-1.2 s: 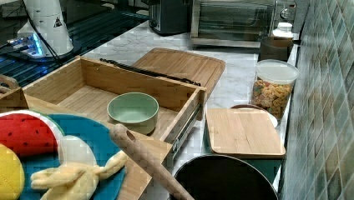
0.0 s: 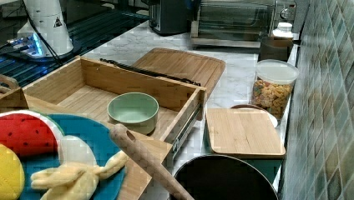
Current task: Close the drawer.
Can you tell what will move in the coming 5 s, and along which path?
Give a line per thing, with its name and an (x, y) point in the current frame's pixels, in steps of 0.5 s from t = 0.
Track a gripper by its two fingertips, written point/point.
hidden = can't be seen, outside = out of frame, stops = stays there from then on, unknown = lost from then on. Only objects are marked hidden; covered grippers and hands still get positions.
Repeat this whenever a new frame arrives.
wooden drawer with black handle: (119, 102) (119, 102) (119, 102) (119, 102) (119, 102) (118, 103) (108, 110) (89, 127) (74, 139) (65, 147) (57, 154)
light green bowl: (133, 113) (133, 113) (133, 113) (133, 113) (133, 113) (131, 114) (123, 120) hidden hidden hidden hidden
black robot gripper: outside outside (183, 46)/(186, 46) (173, 60)/(176, 61) (163, 74)/(167, 75) (159, 78)/(162, 78) (144, 83)/(148, 84) (132, 97)/(136, 97) (122, 107)/(126, 108) (116, 113)/(120, 114) (110, 120)/(114, 120)

